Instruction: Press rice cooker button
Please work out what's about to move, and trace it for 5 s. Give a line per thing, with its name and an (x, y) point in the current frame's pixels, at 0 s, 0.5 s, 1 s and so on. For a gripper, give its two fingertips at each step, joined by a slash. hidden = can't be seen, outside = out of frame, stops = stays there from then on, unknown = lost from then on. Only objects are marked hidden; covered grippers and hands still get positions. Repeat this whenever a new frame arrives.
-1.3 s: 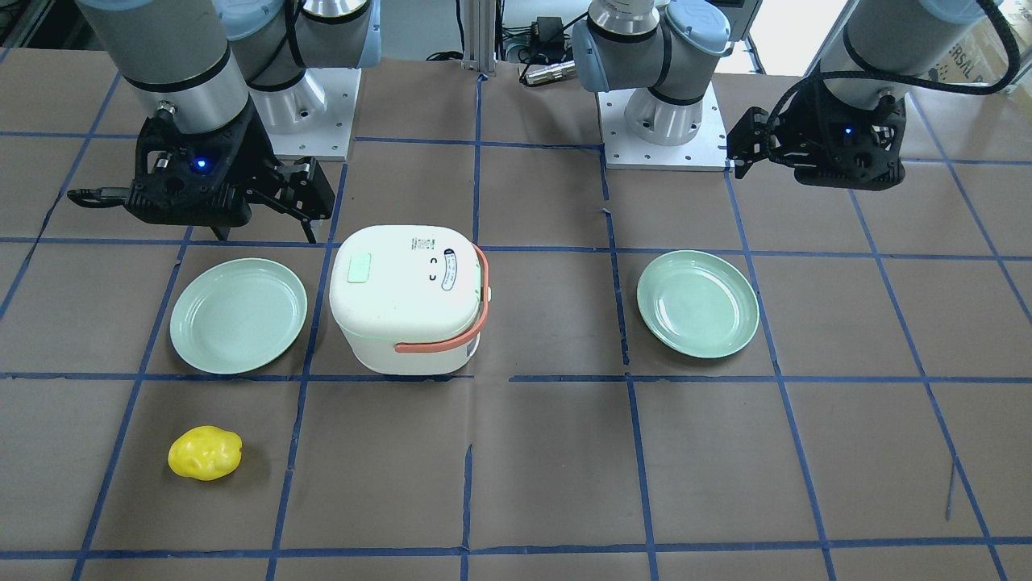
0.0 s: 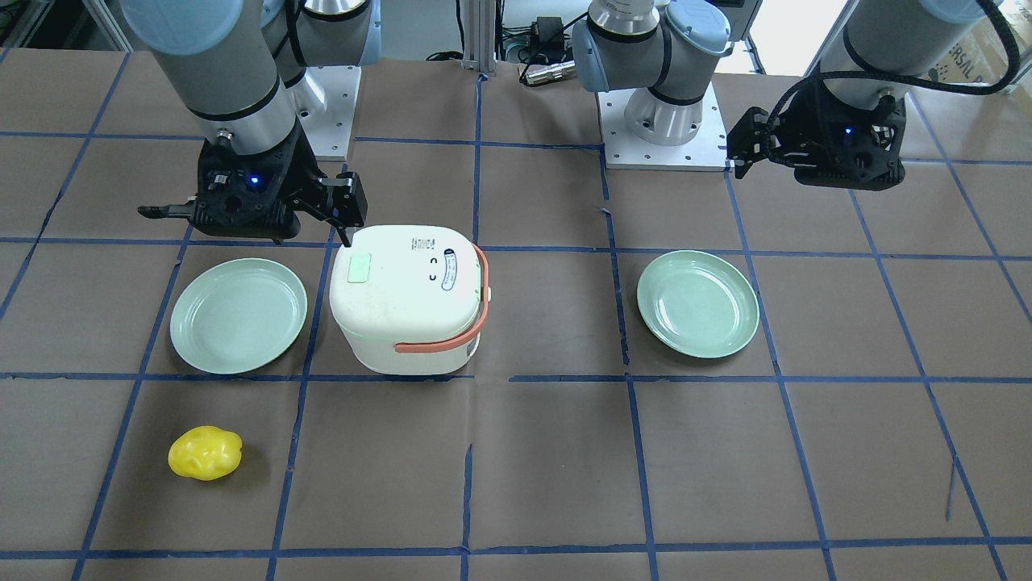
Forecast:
robot's right gripper: (346, 238)/(275, 237) (345, 243)/(328, 243) (346, 253)/(339, 254) (354, 263)/(347, 263) (355, 266)/(349, 266) (355, 268)/(348, 268) (354, 270)/(345, 270) (354, 271)/(344, 272) (357, 269)/(349, 270) (360, 266)/(358, 266) (361, 266)/(359, 266)

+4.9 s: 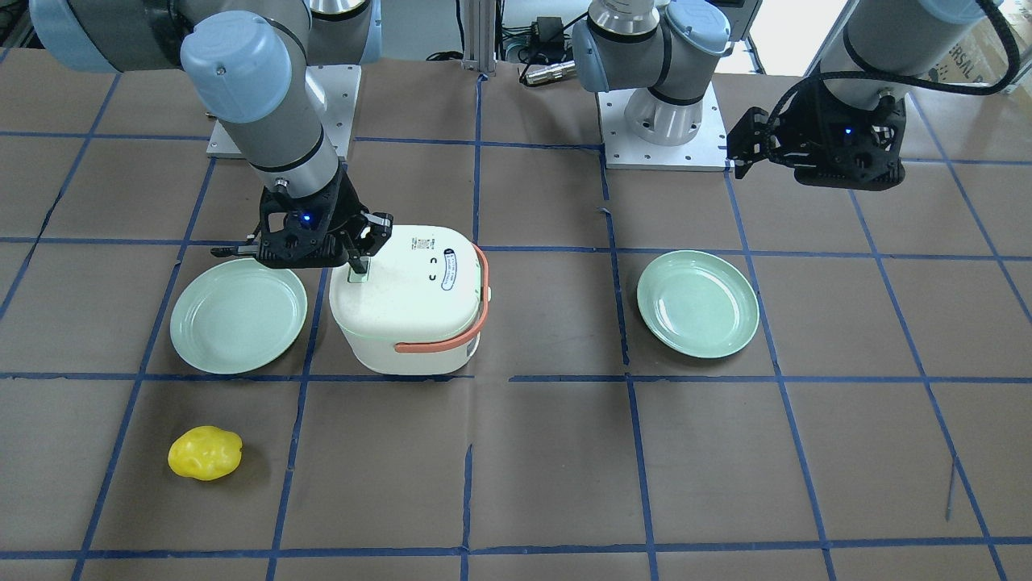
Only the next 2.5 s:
white rice cooker lid: (406, 279) (427, 265) (447, 250) (464, 237) stops
robot's right gripper: (361, 266)/(359, 266) (359, 263)/(355, 263) (327, 249)/(277, 248) (306, 225)/(223, 224) (316, 215)/(236, 216) (320, 216)/(241, 217)

